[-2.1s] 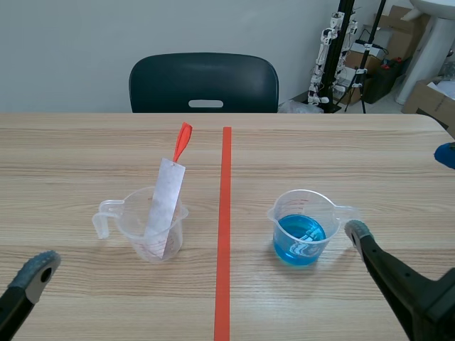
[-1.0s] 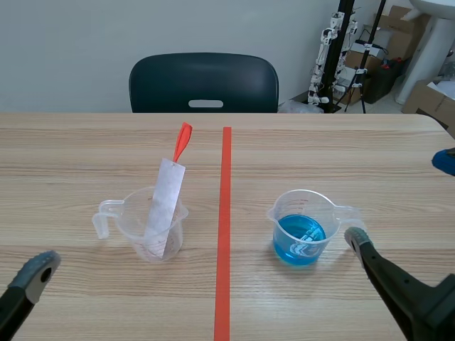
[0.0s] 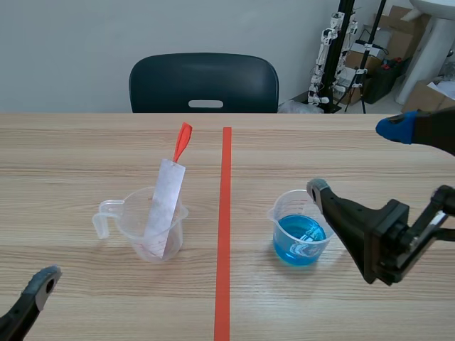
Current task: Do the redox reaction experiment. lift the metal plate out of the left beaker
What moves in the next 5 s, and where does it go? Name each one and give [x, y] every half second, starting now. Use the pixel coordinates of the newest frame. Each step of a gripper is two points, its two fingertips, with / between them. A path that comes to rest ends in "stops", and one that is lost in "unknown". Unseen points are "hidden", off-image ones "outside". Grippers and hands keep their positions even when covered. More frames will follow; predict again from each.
robot's left gripper: outside/[44, 268] outside/[37, 333] outside/[50, 323] [8, 308]/outside [17, 300]/[77, 338] [17, 286]/[78, 324] stops
robot's right gripper: [323, 186]/[388, 133] [285, 180]/[334, 145] [241, 159]/[287, 139] [213, 155]/[258, 141] [169, 164]/[214, 149] [143, 171]/[191, 162] [130, 170]/[180, 161] [141, 176]/[178, 172] [151, 170]/[171, 168] [152, 177]/[172, 174] [167, 173]/[183, 172]

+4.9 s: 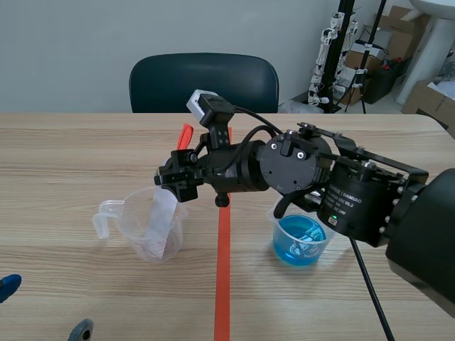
metal plate with red ribbon: [166, 202] [165, 201] [165, 200] [162, 201] [153, 202] [143, 198] [132, 193] [122, 188] [121, 174] [109, 128] [106, 118]
robot's right gripper: [164, 176]/[180, 174] [171, 171]/[186, 169] [175, 167]/[177, 167] [170, 169]/[171, 169] [154, 172]/[155, 172] [139, 180]/[140, 179] [140, 183]/[141, 182] [110, 162]/[111, 160] [108, 146]/[109, 144] [94, 93]/[95, 91] [93, 94]/[94, 93]

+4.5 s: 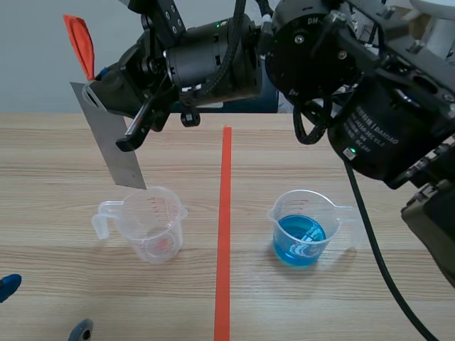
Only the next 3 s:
metal plate with red ribbon: [109, 128] [106, 118] [104, 108] [106, 110] [109, 111] [112, 112] [112, 112]
robot's right gripper: [94, 93]/[95, 91] [93, 94]/[94, 93] [90, 61]/[91, 60] [91, 63]/[93, 62] [92, 65]/[94, 64] [97, 68]/[99, 67] [97, 68]/[99, 67]

